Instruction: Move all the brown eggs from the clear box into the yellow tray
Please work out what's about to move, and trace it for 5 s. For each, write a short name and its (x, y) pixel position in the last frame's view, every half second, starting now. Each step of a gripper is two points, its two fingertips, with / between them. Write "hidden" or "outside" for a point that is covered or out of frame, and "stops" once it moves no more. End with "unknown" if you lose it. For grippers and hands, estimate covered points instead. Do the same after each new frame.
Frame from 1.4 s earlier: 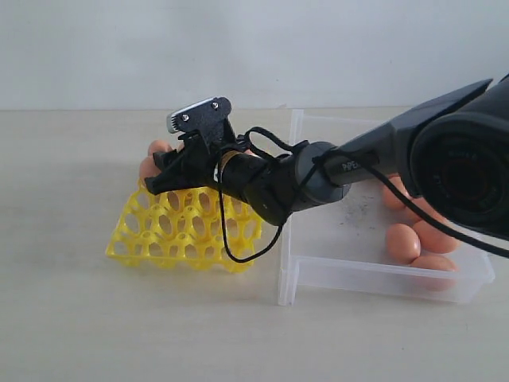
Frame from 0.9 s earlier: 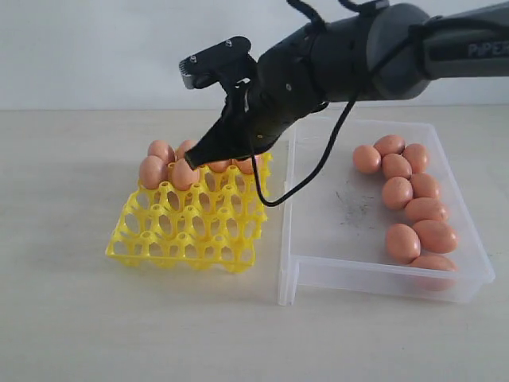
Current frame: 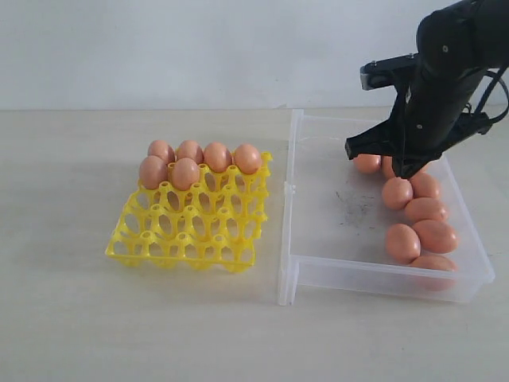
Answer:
brown egg: (397, 193) (398, 193) (399, 193) (400, 193) (394, 180) (387, 167) (313, 117) (247, 106) (225, 140) (212, 150) hidden
brown egg: (396, 168) hidden hidden hidden hidden hidden (383, 171) (387, 176) hidden hidden hidden
robot's right gripper: (398, 170)/(399, 169) (370, 182)/(410, 177) (376, 193)/(414, 190) (376, 194)/(412, 190) (383, 193)/(411, 188) (367, 160)/(394, 156) (285, 118)/(312, 112) (225, 98)/(251, 91) (205, 144)/(227, 134) (194, 156)/(215, 146) (193, 162)/(215, 151)

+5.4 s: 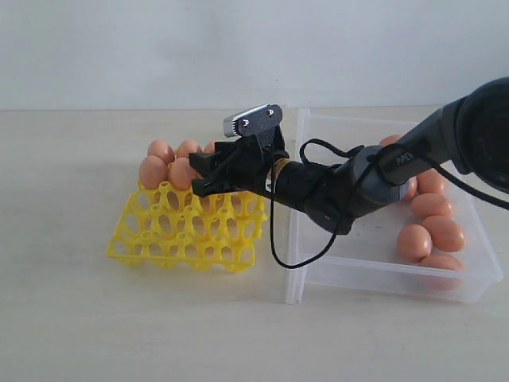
robot's right gripper: (193, 159)/(217, 149) (189, 130)/(189, 130) (213, 173)/(213, 173) (197, 194)/(197, 194) (191, 198)/(191, 198) (191, 199)/(191, 199) (187, 202)/(187, 202) (185, 204)/(185, 204) (183, 204)/(183, 204) (191, 181)/(191, 181) (307, 166)/(307, 166)

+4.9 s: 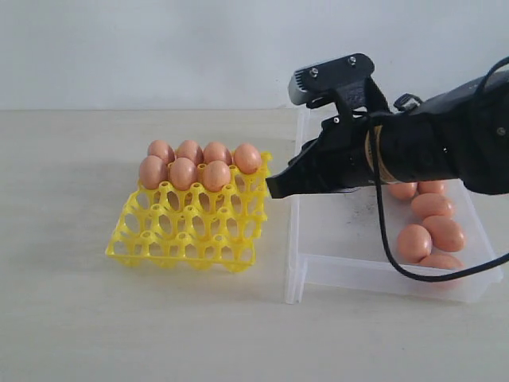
robot's right gripper: (293, 167)/(293, 167) (321, 166)/(321, 166) (318, 168)/(318, 168) (318, 168)/(318, 168) (318, 168)/(318, 168) (318, 168)/(318, 168) (317, 168)/(317, 168) (315, 170)/(315, 170) (314, 171)/(314, 171) (313, 171)/(313, 171) (332, 161)/(332, 161)

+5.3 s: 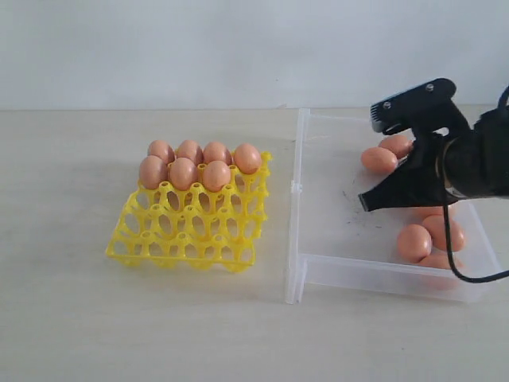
robot's right gripper: (406, 180)/(406, 180) (435, 153)/(435, 153) (432, 175)/(432, 175) (434, 180)/(434, 180) (437, 183)/(437, 183) stops

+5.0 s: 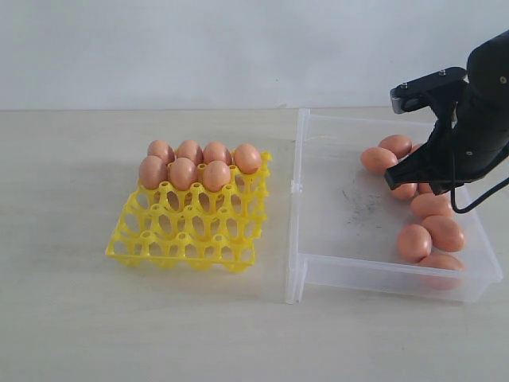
brown egg: (402, 184) (402, 184) (402, 184) (402, 184) (402, 184) (401, 184) (400, 184) (399, 185) (361, 169) hidden (247, 157)
robot's right gripper: (438, 186)/(438, 186) (438, 186)/(438, 186) (433, 187)/(433, 187) (422, 170)/(422, 170) (391, 171)/(414, 165) (381, 180)/(413, 171) (378, 188)/(409, 178) (381, 185)/(405, 176) (337, 151)/(362, 148) (287, 124)/(311, 122) (226, 147)/(246, 137)

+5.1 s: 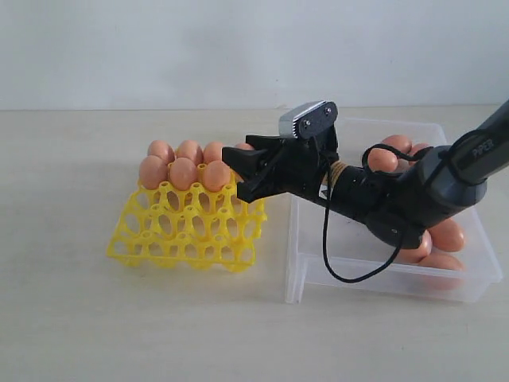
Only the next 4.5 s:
brown egg: (247, 157) (245, 153) (244, 162) hidden hidden (247, 177) stops
robot's right gripper: (226, 153)/(246, 142) (226, 148)/(245, 138) (224, 156)/(243, 147) (223, 156)/(242, 147) (220, 152)/(245, 144) (263, 72)/(264, 72) (427, 210)/(427, 210) (388, 223)/(436, 226) (388, 239)/(425, 240) (388, 245)/(419, 246)

